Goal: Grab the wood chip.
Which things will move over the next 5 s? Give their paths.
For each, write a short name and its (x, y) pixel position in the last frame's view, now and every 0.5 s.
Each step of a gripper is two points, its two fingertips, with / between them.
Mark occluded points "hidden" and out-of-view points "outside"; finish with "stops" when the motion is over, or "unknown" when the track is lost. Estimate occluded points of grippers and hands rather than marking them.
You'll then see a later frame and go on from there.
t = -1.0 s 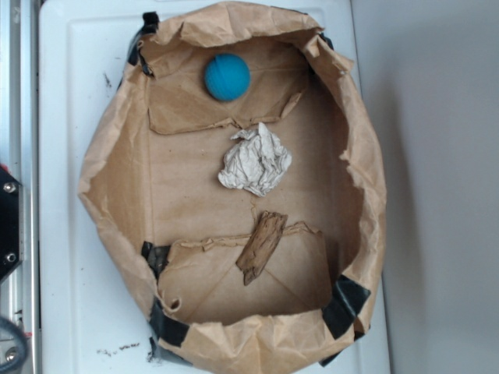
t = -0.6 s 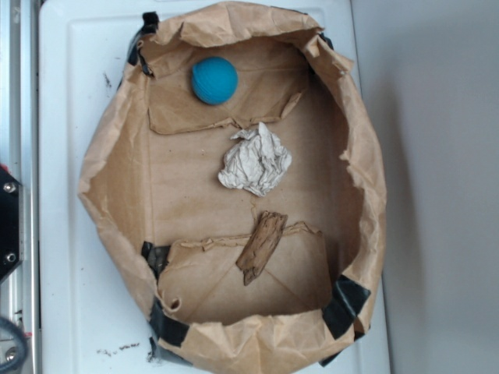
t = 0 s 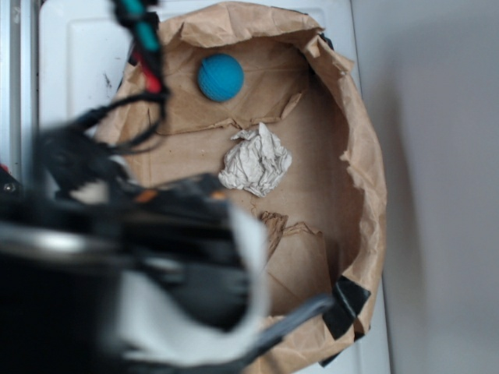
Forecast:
black robot gripper: (105, 183)/(144, 269) (166, 189)/(203, 266) (214, 160)/(246, 253) (240, 169)/(268, 250) (253, 218)/(278, 280) (273, 225)/(298, 288) (285, 222)/(309, 284) (287, 210)/(308, 273) (281, 206)/(298, 269) (274, 193)/(275, 263) (277, 171)/(253, 253)

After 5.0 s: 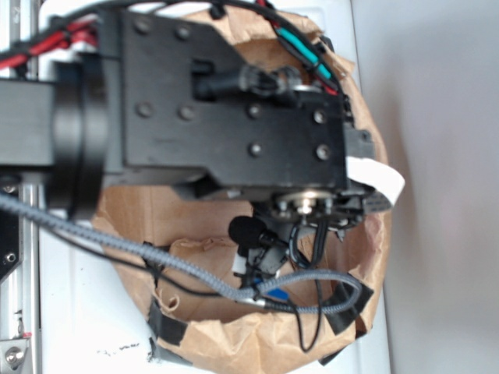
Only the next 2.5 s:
black robot gripper: (277, 171)/(253, 253) (290, 173)/(258, 251) (298, 180)/(259, 250) (293, 192)/(254, 253) (290, 208)/(263, 251) (286, 208)/(264, 243)

